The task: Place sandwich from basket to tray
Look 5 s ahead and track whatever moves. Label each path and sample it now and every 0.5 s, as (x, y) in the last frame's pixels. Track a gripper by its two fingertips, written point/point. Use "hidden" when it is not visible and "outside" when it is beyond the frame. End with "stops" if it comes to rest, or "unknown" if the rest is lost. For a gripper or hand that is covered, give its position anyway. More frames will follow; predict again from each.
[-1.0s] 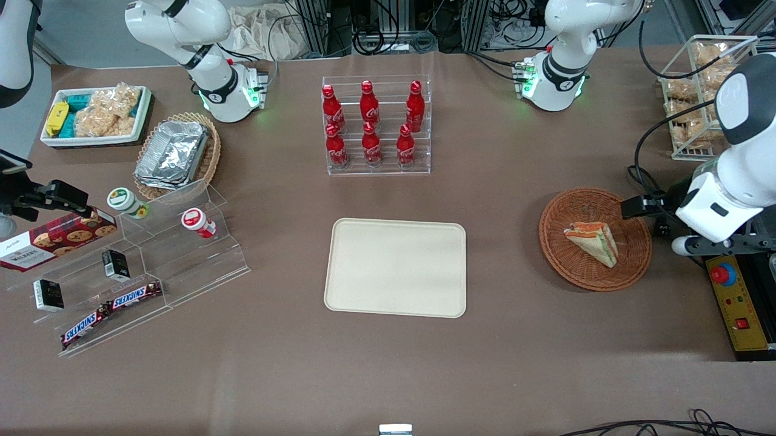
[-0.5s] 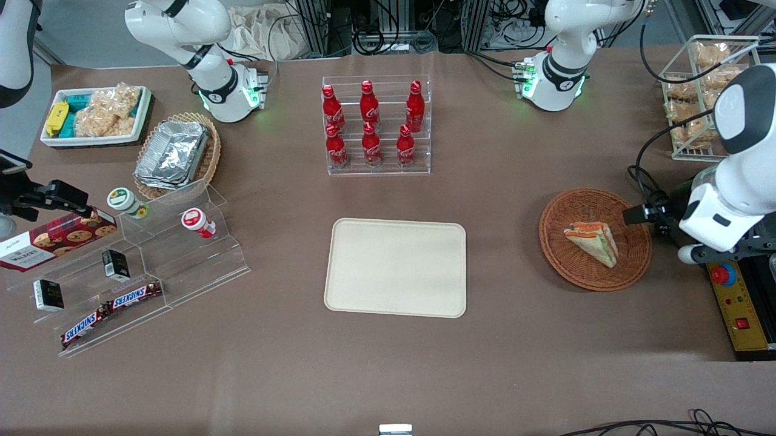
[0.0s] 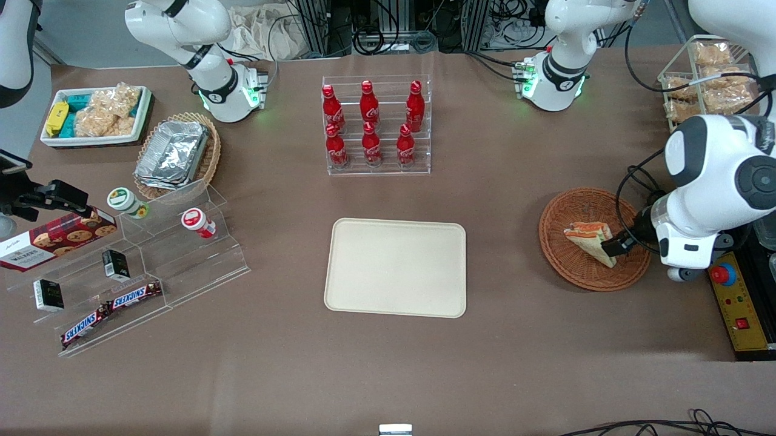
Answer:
triangular wrapped sandwich: (593, 242) (593, 242) (593, 242) (593, 242) (600, 242) (616, 241) hidden hidden hidden hidden hidden
gripper: (610, 252)/(638, 229) (611, 250)/(632, 226) (602, 250)/(619, 225) (594, 253)/(609, 228) (594, 247)/(600, 237) (626, 242)/(633, 238) (556, 233)/(565, 232) (484, 251)/(492, 251) (449, 264)/(457, 264) (438, 272)/(447, 273) (438, 264)/(470, 263)

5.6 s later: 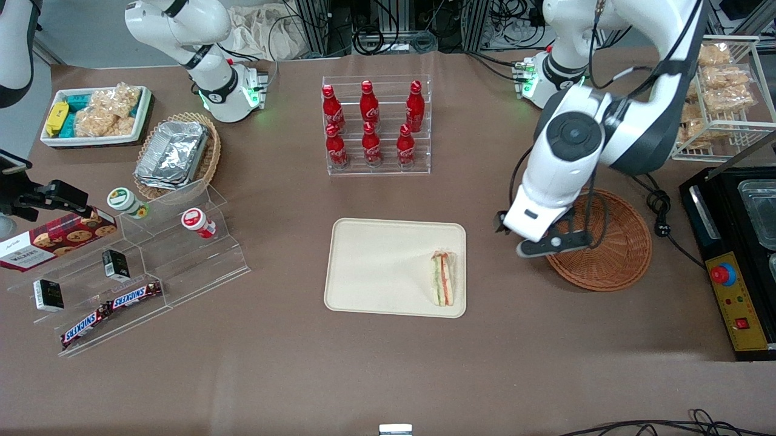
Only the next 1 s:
gripper: (508, 237)/(548, 230) (566, 217)/(610, 209) (602, 205)/(648, 203)

